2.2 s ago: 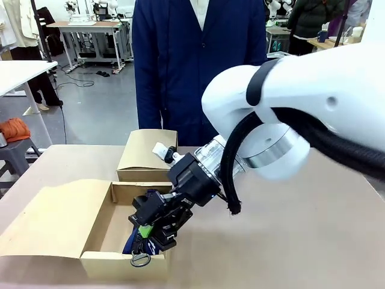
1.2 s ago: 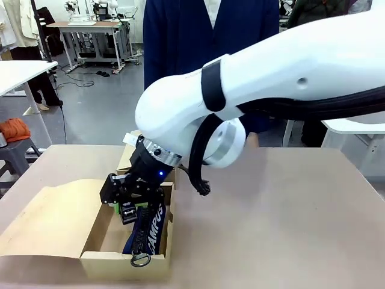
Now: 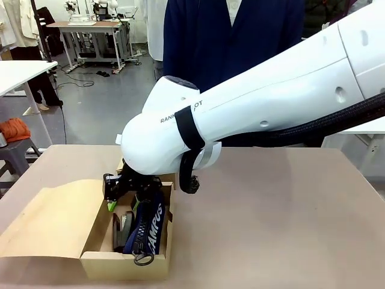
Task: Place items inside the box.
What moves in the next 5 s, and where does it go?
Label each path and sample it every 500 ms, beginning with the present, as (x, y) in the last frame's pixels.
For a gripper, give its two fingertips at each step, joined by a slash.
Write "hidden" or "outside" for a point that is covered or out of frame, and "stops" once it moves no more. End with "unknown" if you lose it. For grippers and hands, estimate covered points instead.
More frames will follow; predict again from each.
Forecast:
robot's right gripper: (136, 206)/(106, 206) (138, 204)/(105, 203) (147, 181)/(117, 172) (155, 174)/(127, 162) (168, 154)/(145, 134) (303, 152)/(310, 117) (358, 167)/(363, 135) (358, 162)/(365, 129) stops

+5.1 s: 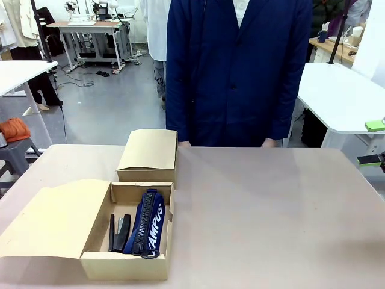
cardboard box with hinged lid: (96, 228) (96, 228) (96, 228) (96, 228) (96, 228) (96, 225) (96, 218) (96, 213) (103, 212) (117, 217) (129, 227)
robot's left gripper: outside (19, 160)/(20, 141) (19, 168)/(19, 146) (11, 189)/(14, 164) (30, 209)/(35, 186) (43, 211)/(54, 189) (31, 194)/(48, 170) (44, 198)/(67, 173) (42, 196)/(64, 171) (103, 181)/(115, 155) (143, 217)/(157, 191)

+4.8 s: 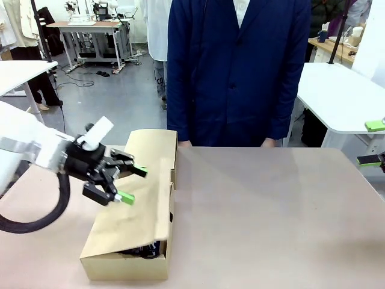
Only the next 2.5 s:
robot's left gripper: (133, 202)/(147, 176) (149, 227)/(162, 200) (140, 212)/(152, 186) (14, 177)/(51, 162) outside/(19, 161) outside/(19, 158)

